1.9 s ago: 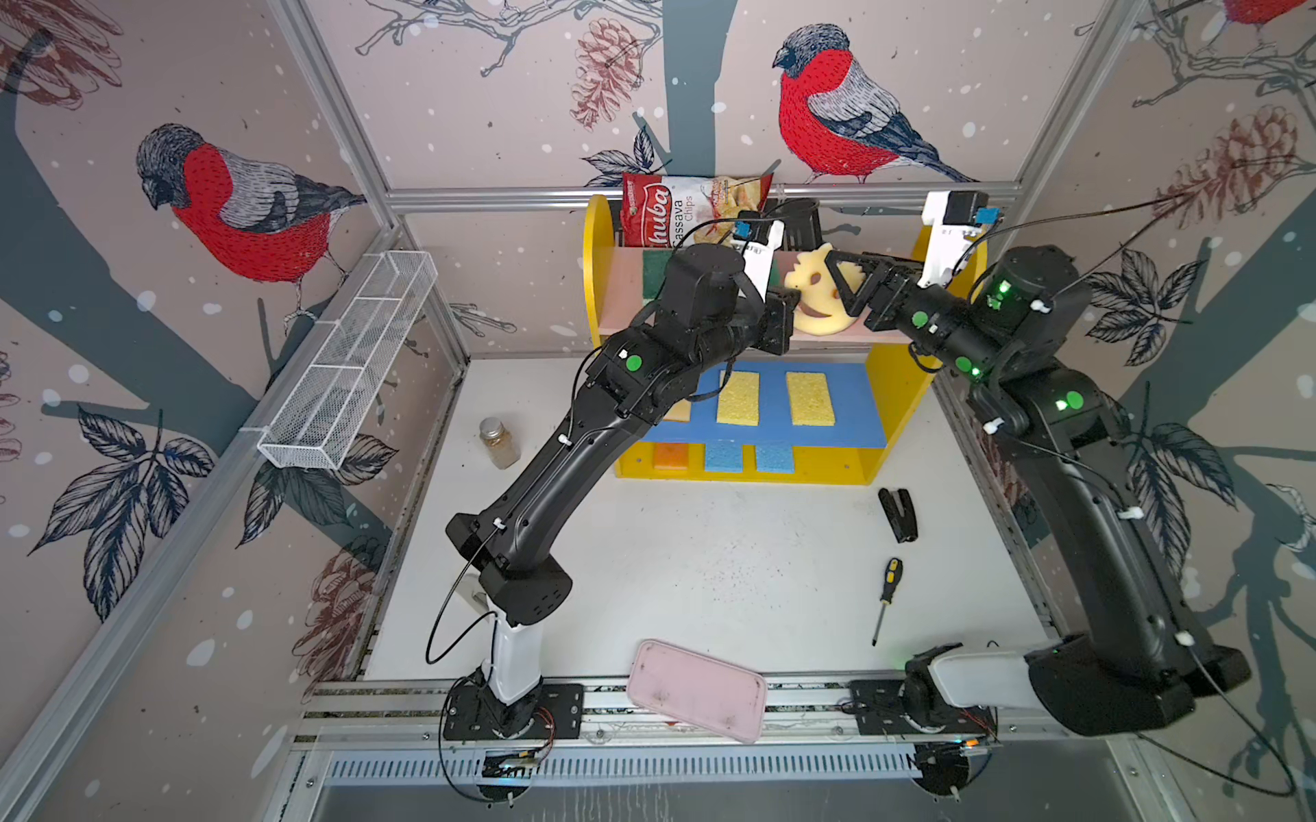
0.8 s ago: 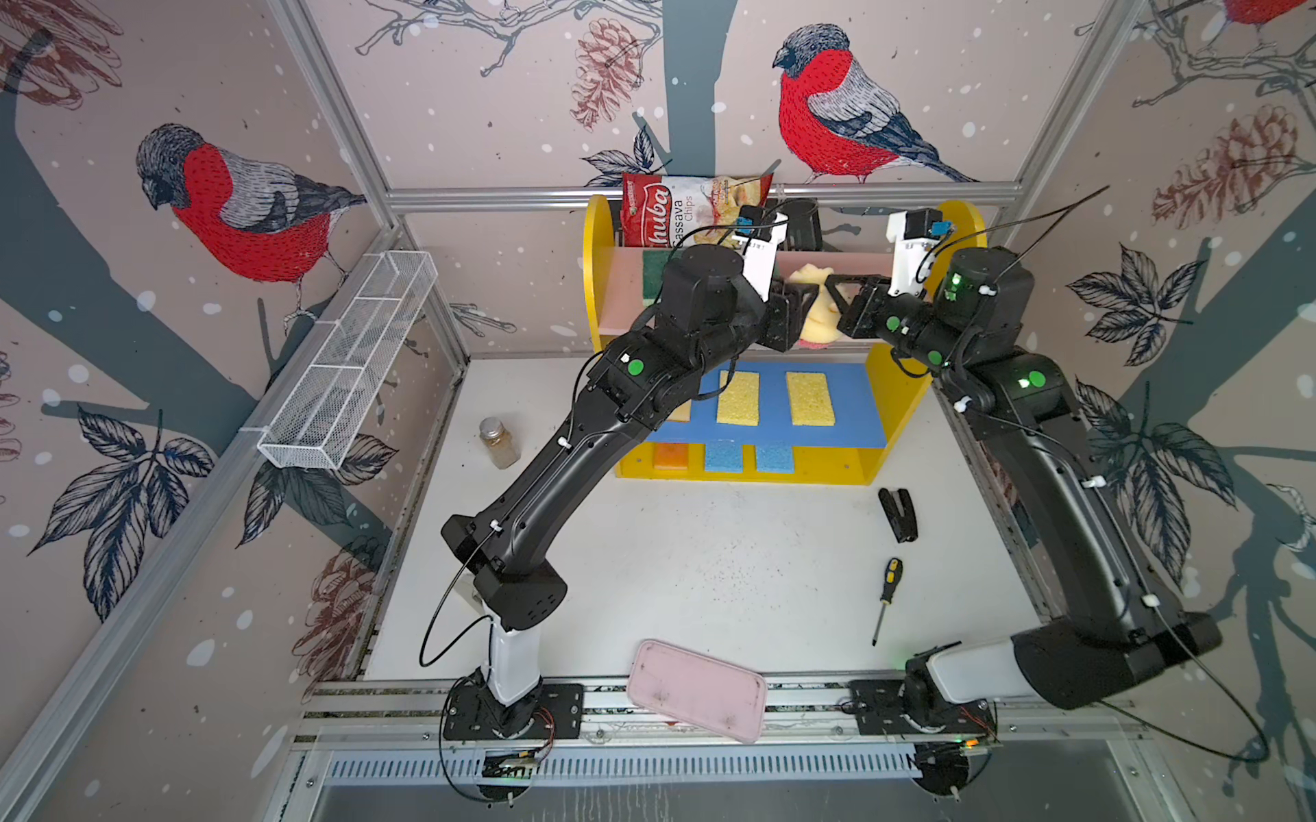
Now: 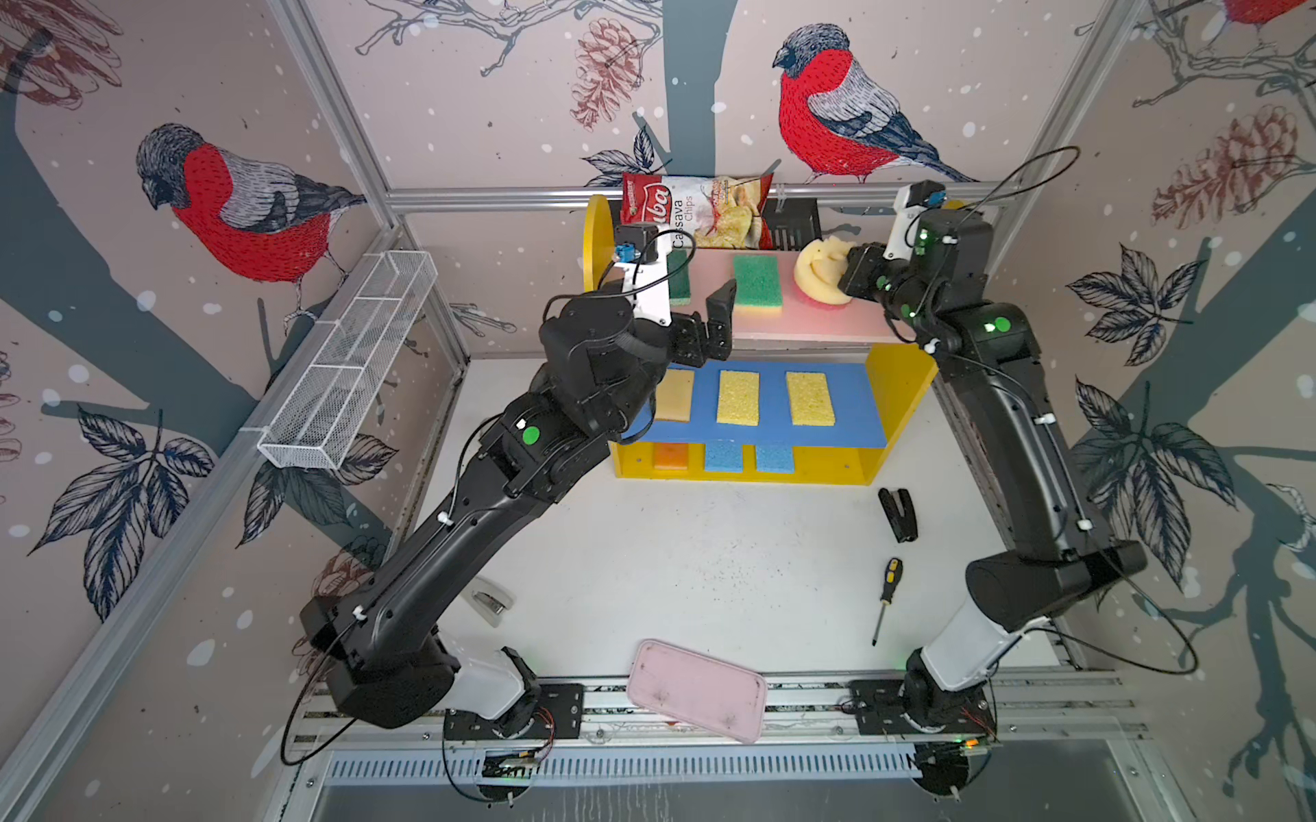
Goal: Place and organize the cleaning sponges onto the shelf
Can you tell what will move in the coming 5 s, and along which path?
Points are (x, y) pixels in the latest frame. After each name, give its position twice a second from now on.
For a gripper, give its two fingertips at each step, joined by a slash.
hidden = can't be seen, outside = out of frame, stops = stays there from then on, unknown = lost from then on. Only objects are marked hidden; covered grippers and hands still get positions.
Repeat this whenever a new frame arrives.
robot's left gripper: (660, 274)/(734, 285) (629, 273)/(706, 281) (632, 275)/(708, 284) (632, 276)/(707, 284) (629, 278)/(704, 285) (624, 279)/(700, 285) (617, 277)/(694, 283) (596, 276)/(675, 281) (557, 266)/(641, 267) (550, 261)/(635, 262) (543, 262)/(629, 262)
robot's right gripper: (851, 252)/(853, 253) (863, 266)/(864, 266) (860, 269)/(875, 273) (870, 245)/(903, 254) (851, 264)/(888, 274) (838, 261)/(894, 276) (875, 244)/(920, 258) (830, 262)/(832, 263) (818, 258)/(819, 259) (779, 277)/(781, 277) (805, 275)/(807, 275)

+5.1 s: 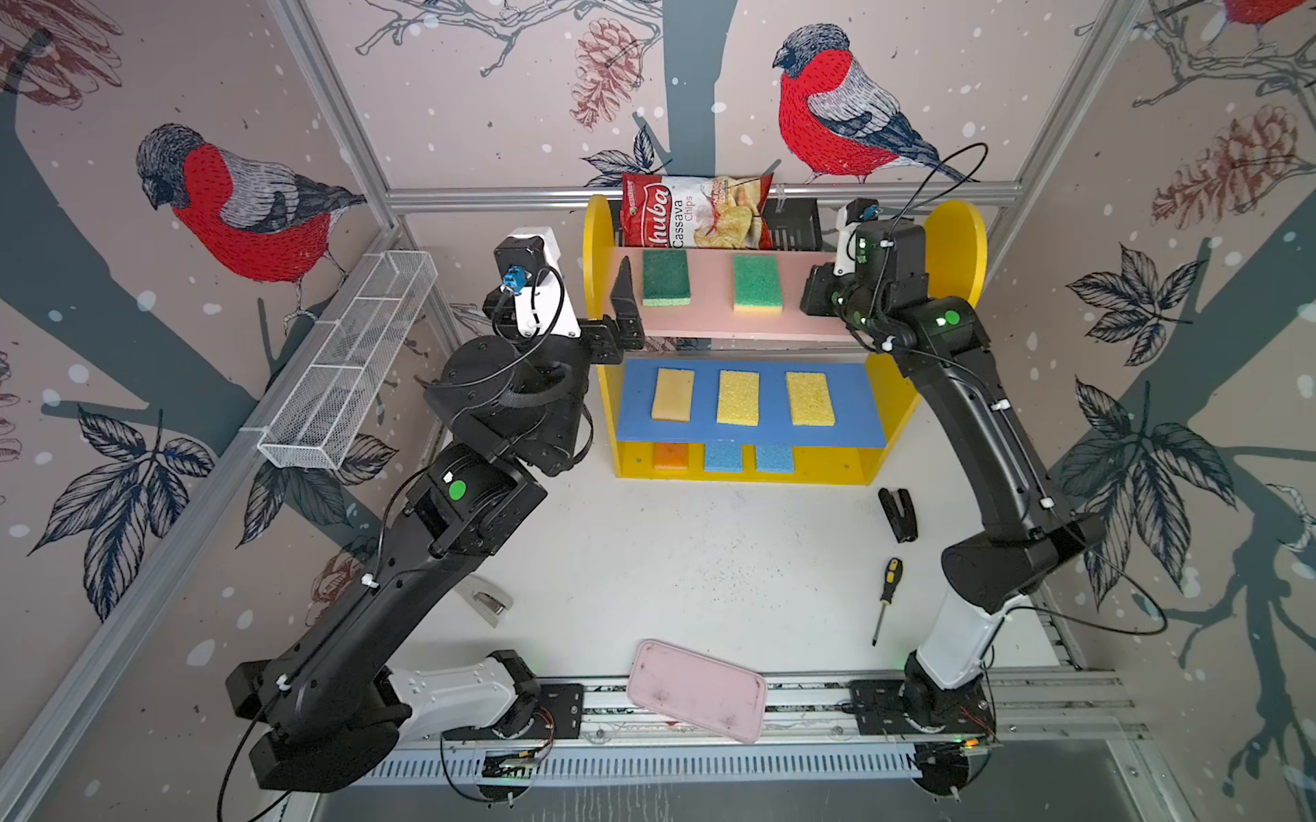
robot's left gripper: (541, 262)/(627, 262) (535, 263)/(622, 262) (523, 259)/(611, 256) (468, 312)/(553, 291) (460, 314)/(541, 285) (459, 307)/(541, 280) (454, 312)/(536, 285) (459, 315)/(539, 288) (449, 328)/(524, 298) (459, 333)/(529, 304) (471, 359)/(537, 332)
robot's right gripper: (812, 276)/(813, 276) (826, 259)/(827, 259) (897, 275)/(907, 277) (918, 306)/(957, 314) (912, 289)/(949, 297) (889, 275)/(932, 284) (884, 276)/(929, 286) (880, 282)/(937, 296) (896, 301)/(954, 317) (902, 320)/(959, 334) (896, 363)/(951, 379)

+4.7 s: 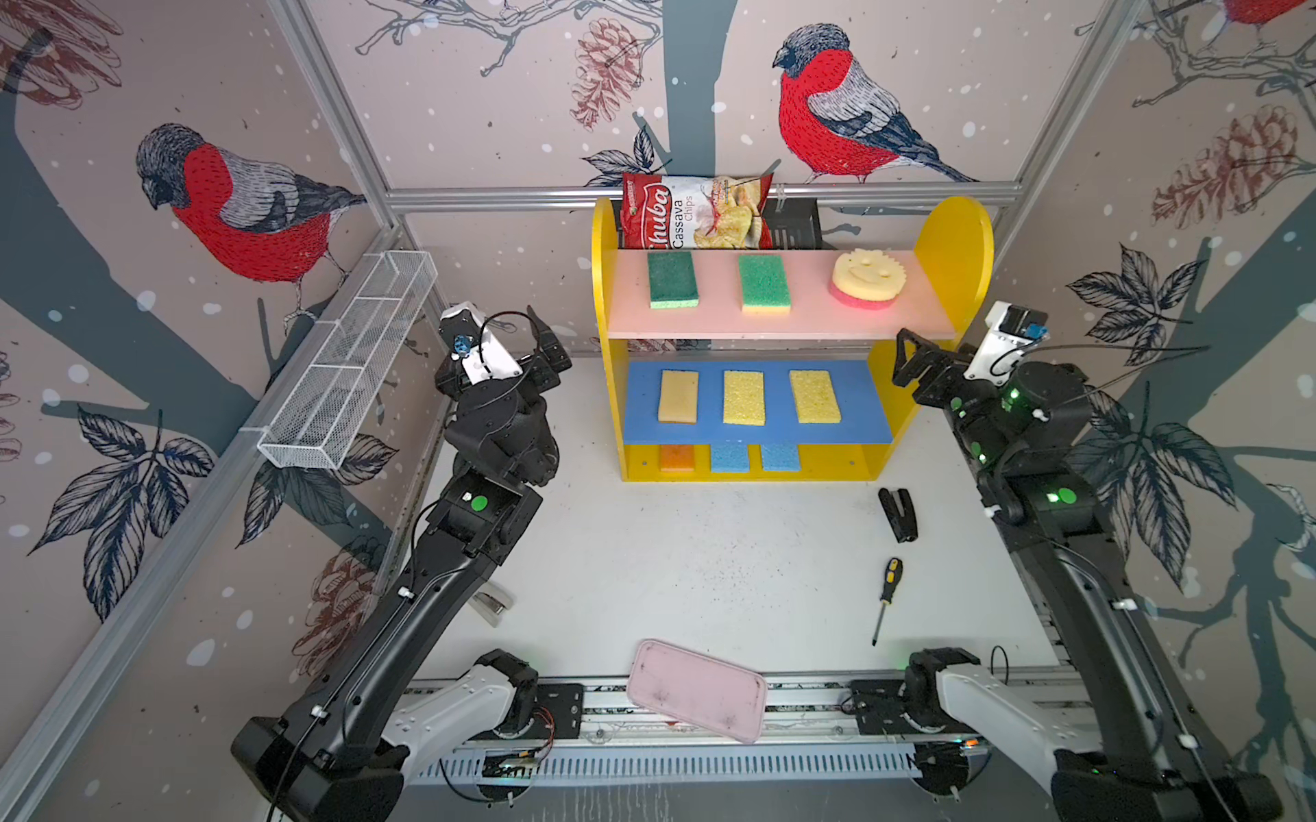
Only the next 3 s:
robot's left gripper: (461, 339)/(530, 310) (497, 384)/(561, 366) (515, 446)/(571, 437) (505, 451)/(560, 441) (489, 474)/(541, 463) (498, 468)/(550, 459) (499, 468)/(550, 459)
robot's right gripper: (903, 332)/(959, 346) (894, 387)/(949, 402) (874, 437)/(931, 442) (895, 470)/(950, 488) (911, 465)/(964, 488) (900, 462)/(954, 479) (876, 450)/(927, 461)

